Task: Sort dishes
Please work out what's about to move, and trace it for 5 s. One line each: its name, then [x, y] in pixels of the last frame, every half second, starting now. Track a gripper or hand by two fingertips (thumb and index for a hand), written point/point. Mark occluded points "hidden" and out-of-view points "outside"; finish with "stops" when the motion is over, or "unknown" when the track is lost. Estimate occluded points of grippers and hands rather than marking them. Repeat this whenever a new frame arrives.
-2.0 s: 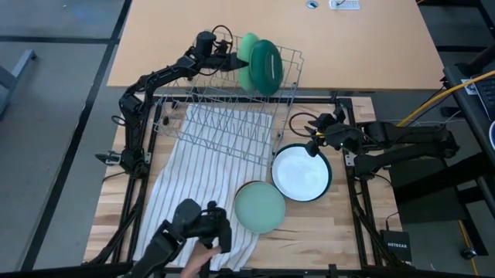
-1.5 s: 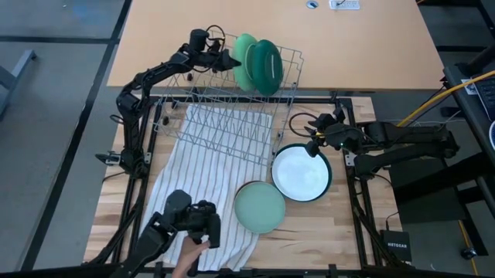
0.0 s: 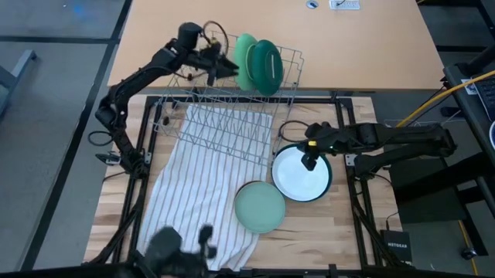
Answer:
white plate: [301, 174] [301, 174] [301, 174] [301, 174] [301, 174] [300, 174] [299, 174] [295, 177] [290, 180] [286, 182] [285, 183]
dark green plate: [302, 173] [302, 173] [302, 173] [302, 173] [302, 173] [302, 173] [301, 173] [296, 176] [292, 179] [288, 181] [286, 183]
sage green plate: [260, 208] [260, 208] [260, 208] [260, 208] [260, 208] [260, 208] [259, 208] [256, 207] [252, 206] [251, 209] [250, 210]
robot's left gripper: [239, 70]/[239, 75] [256, 123]/[253, 130] [265, 152]/[260, 159] [268, 165]/[263, 171] [270, 172]/[264, 178] [270, 173]/[264, 178] [269, 173]/[264, 178] [269, 173]/[264, 178] [267, 179]/[262, 183] [264, 179]/[260, 182] [260, 179]/[257, 181]
robot's right gripper: [297, 147]/[300, 143] [315, 152]/[319, 150] [320, 161]/[324, 159] [319, 171]/[323, 169] [315, 169]/[319, 168] [323, 168]/[327, 167] [321, 170]/[325, 169] [313, 173]/[317, 172] [309, 174]/[313, 173] [306, 179]/[309, 178] [306, 180]/[310, 179]

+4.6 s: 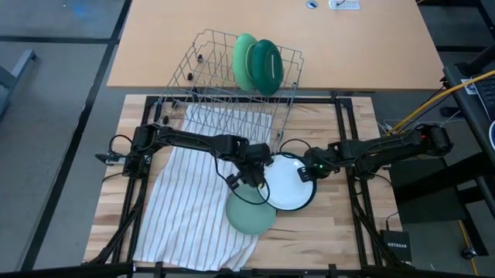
white plate: [285, 182] [284, 185] [280, 191] [275, 195] [272, 198] [273, 201] [275, 205] [278, 210] [281, 216] stops
dark green plate: [287, 181] [286, 184] [282, 190] [278, 195] [273, 197] [274, 200] stops
sage green plate: [251, 209] [249, 210] [245, 213] [239, 212] [236, 210] [235, 206] stops
robot's left gripper: [261, 178]/[257, 181] [261, 179]/[259, 181] [265, 181]/[264, 182] [269, 182]/[269, 182] [269, 182]/[269, 182] [272, 180]/[272, 180] [272, 187]/[272, 187] [271, 195]/[271, 195] [254, 213]/[254, 214] [251, 218]/[245, 227] [259, 214]/[253, 221]
robot's right gripper: [306, 179]/[309, 178] [306, 180]/[309, 179] [298, 184]/[301, 184] [295, 187]/[297, 186] [291, 189]/[291, 189] [293, 194]/[293, 193] [295, 195]/[295, 195] [297, 198]/[297, 198] [298, 202]/[298, 202] stops

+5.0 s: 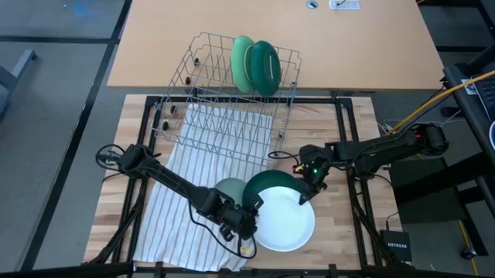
white plate: [283, 219] [285, 219] [283, 214] [275, 217] [269, 201] [261, 159] [211, 66] [207, 51] [205, 43] [199, 39] [199, 40]
human hand: outside outside outside outside outside outside outside outside [154, 241]/[142, 235] [151, 235]/[139, 229] [149, 232]/[137, 225]
robot's left gripper: [259, 214]/[253, 221] [259, 212]/[258, 214] [257, 215]/[257, 215] [249, 222]/[249, 222] [249, 219]/[249, 219] [241, 175]/[241, 175] [206, 98]/[206, 98] [203, 72]/[203, 72] [205, 60]/[205, 60] [196, 52]/[196, 52] [199, 52]/[199, 52]
robot's right gripper: [299, 205]/[299, 205] [301, 206]/[301, 206] [299, 204]/[301, 204] [299, 202]/[301, 202] [302, 188]/[304, 188] [307, 166]/[308, 166] [307, 158]/[308, 158] [307, 154]/[308, 153] [307, 150]/[309, 149] [308, 146]/[309, 145] [308, 144]/[310, 143]

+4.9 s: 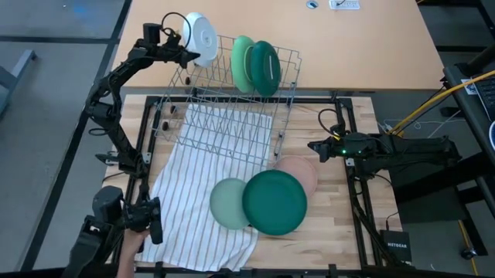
white plate: [200, 39] [199, 43] [198, 48] [200, 51] [202, 52] [207, 56] stops
human hand: [148, 232]/[137, 225] [149, 234]/[138, 227] [150, 236]/[139, 229] [154, 239]/[142, 232] [160, 242]/[148, 234] [161, 245]/[148, 236] [155, 253]/[141, 244] [148, 261]/[134, 252] outside outside outside
robot's left gripper: [199, 54]/[199, 54] [199, 56]/[199, 56] [198, 60]/[198, 60] [199, 64]/[199, 64] [200, 66]/[200, 66] [197, 68]/[200, 69] [194, 66]/[197, 66] [192, 58]/[194, 59] [219, 96]/[219, 98] [233, 159]/[230, 163] [250, 209]/[247, 214]
robot's right gripper: [308, 144]/[310, 143] [309, 143]/[310, 142] [309, 143]/[310, 142] [307, 144]/[309, 143] [303, 149]/[305, 148] [303, 149]/[305, 148] [303, 149]/[305, 148] [303, 150]/[305, 149] [302, 158]/[304, 156] [303, 165]/[304, 163] [306, 179]/[307, 176]

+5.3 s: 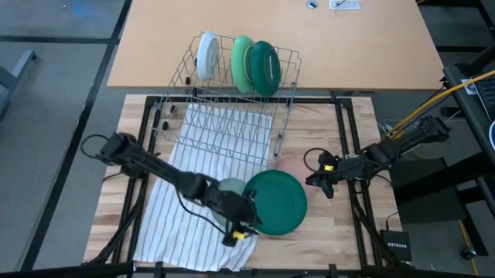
dark green plate: [275, 202] [275, 202] [275, 202] [275, 202] [279, 201] [277, 195] [284, 196] [285, 182] [266, 121] [234, 53] [221, 42]
sage green plate: [234, 204] [234, 204] [234, 204] [235, 203] [236, 199] [234, 202] [244, 203] [252, 204] stops
robot's left gripper: [262, 224]/[259, 233] [266, 230]/[260, 242] [263, 222]/[258, 233] [261, 216]/[257, 226] [260, 218]/[259, 221] [264, 221]/[264, 221] [275, 223]/[275, 223] [278, 213]/[278, 213] [257, 148]/[257, 148] [228, 70]/[229, 70] [220, 44]/[220, 44]
robot's right gripper: [305, 182]/[306, 180] [301, 186]/[302, 184] [293, 192]/[294, 189] [289, 193]/[290, 190] [288, 193]/[289, 191] [288, 192]/[288, 189] [297, 174]/[297, 171] [308, 153]/[308, 150] [315, 136]/[316, 132] [315, 139]/[317, 136] [315, 140]/[317, 137]

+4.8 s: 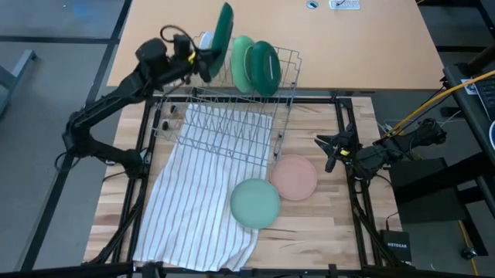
dark green plate: [220, 41] [223, 43] [226, 46] [228, 49] [228, 49] [230, 49] [228, 50] [229, 51] [229, 51] stops
robot's left gripper: [221, 49]/[221, 49] [224, 41]/[224, 41] [228, 41]/[228, 41] [229, 42]/[229, 42] [231, 44]/[231, 44] [231, 44]/[231, 44] [230, 47]/[230, 47] [230, 49]/[230, 49] [231, 51]/[231, 51] [228, 47]/[228, 47] [225, 49]/[226, 49]

